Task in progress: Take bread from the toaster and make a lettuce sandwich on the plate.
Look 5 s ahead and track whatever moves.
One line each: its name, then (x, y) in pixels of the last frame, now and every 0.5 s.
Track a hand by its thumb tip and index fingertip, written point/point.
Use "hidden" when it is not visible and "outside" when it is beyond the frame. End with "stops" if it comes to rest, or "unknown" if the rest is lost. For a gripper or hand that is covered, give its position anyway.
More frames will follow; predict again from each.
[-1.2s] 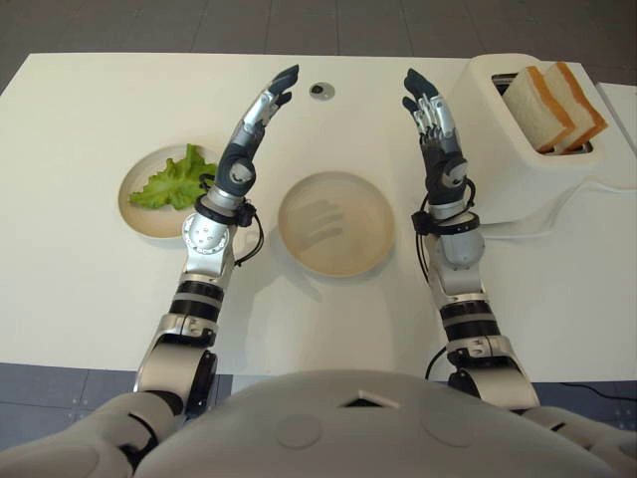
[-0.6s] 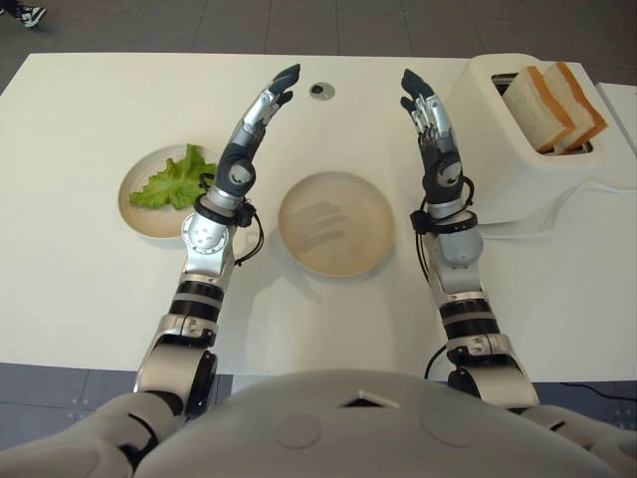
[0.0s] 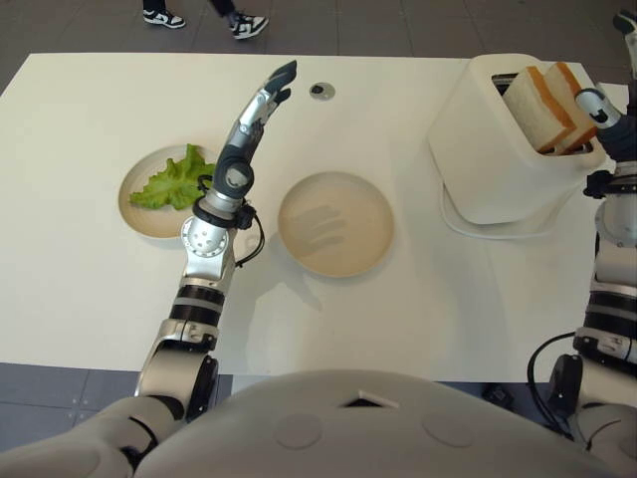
white bread slice: (569, 112) (574, 102) (580, 84) (536, 81) (339, 205) (322, 219) (322, 222) (326, 227) (330, 232) stops
white bread slice: (536, 112) (534, 110) (531, 109) (530, 109) (530, 109) (530, 109) (530, 109) (530, 109) (530, 109) (528, 108) (549, 68)
green lettuce leaf: (178, 181) (178, 181) (178, 181) (180, 180) (188, 175) (206, 158) (243, 171) (285, 193) (326, 215) (333, 218) (332, 218)
left robot hand: (235, 179)/(296, 61) (236, 180)/(296, 63) (237, 176)/(285, 63) (228, 163)/(226, 73) (199, 194)/(185, 150) (210, 173)/(213, 118) (247, 186)/(258, 119) (287, 208)/(307, 130) (328, 230)/(356, 140) (331, 227)/(360, 134) (328, 222)/(353, 131)
right robot hand: (579, 95)/(617, 15) (602, 104)/(623, 70) (623, 101)/(632, 81) (587, 99)/(586, 81) (372, 170)/(369, 165) (374, 195)/(351, 155) (413, 184)/(392, 117) (456, 167)/(445, 78) (499, 151)/(497, 39) (513, 133)/(550, 53) (583, 75)/(597, 49)

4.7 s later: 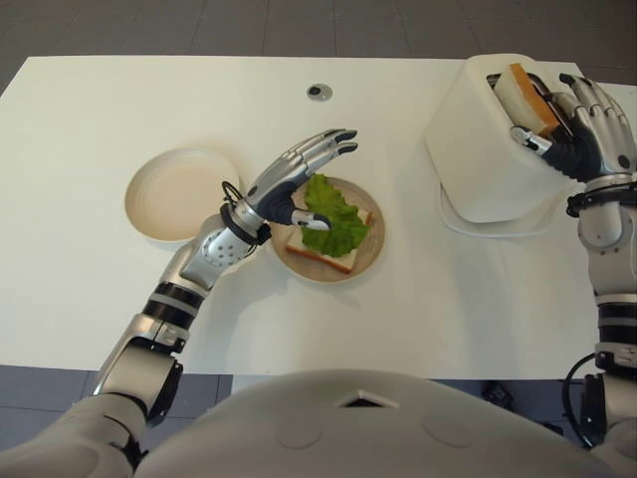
white bread slice: (329, 233) (329, 233) (329, 233) (329, 233) (329, 233) (328, 233) (339, 236) (339, 229) (344, 196) (348, 163) (348, 163)
white bread slice: (527, 108) (564, 42) (391, 183) (321, 238) (334, 220) (329, 219) (338, 227) (336, 217) (340, 183) (343, 149) (343, 149)
green lettuce leaf: (332, 218) (332, 218) (332, 217) (332, 217) (333, 217) (333, 217) (345, 221) (342, 213) (348, 182) (353, 151) (353, 151)
round beige plate: (327, 229) (327, 229) (327, 229) (328, 229) (330, 229) (330, 229) (341, 233) (339, 227) (344, 193) (348, 158) (348, 158)
left robot hand: (329, 225)/(356, 132) (326, 220)/(351, 129) (202, 191)/(302, 90) (280, 271)/(360, 198) (272, 300)/(371, 213) (311, 269)/(357, 205) (320, 286)/(361, 225) (308, 289)/(331, 278) (312, 246)/(325, 215) (317, 204)/(318, 152) (254, 186)/(296, 83)
right robot hand: (513, 131)/(560, 77) (630, 38)/(622, 30) (424, 169)/(426, 153) (342, 219)/(352, 199) (357, 201)/(363, 184) (353, 206)/(356, 185) (451, 159)/(421, 108) (384, 209)/(379, 200) (364, 208)/(359, 196) (343, 207)/(339, 191) (425, 186)/(403, 99)

